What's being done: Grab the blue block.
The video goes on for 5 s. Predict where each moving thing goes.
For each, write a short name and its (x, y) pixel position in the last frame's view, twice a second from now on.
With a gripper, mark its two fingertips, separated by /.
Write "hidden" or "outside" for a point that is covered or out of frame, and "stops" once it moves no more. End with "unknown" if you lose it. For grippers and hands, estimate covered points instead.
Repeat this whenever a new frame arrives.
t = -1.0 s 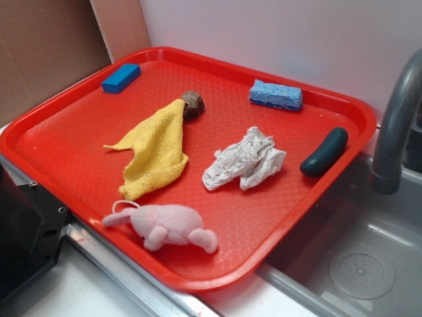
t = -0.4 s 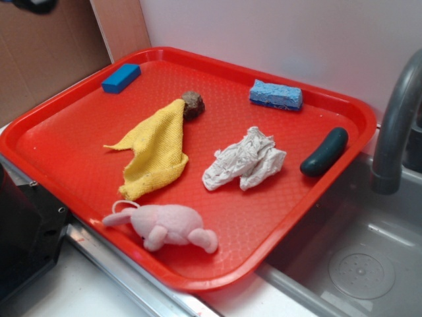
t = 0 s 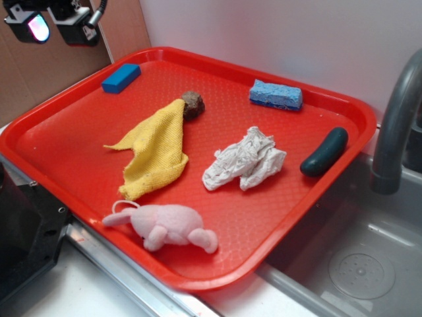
blue block: (121, 78) (121, 78) (121, 78) (121, 78) (138, 75) (139, 75) (140, 75) (140, 75) (135, 76) (112, 53) (82, 16)
robot's right gripper: (48, 40)/(89, 43) (50, 43)/(91, 42) (92, 67)/(130, 64) (113, 78)/(148, 79) (126, 88)/(160, 91) (140, 102)/(160, 104) (122, 62)/(155, 58) (127, 72)/(167, 64) (121, 91)/(155, 85) (110, 75)/(140, 73) (83, 24)/(112, 24)

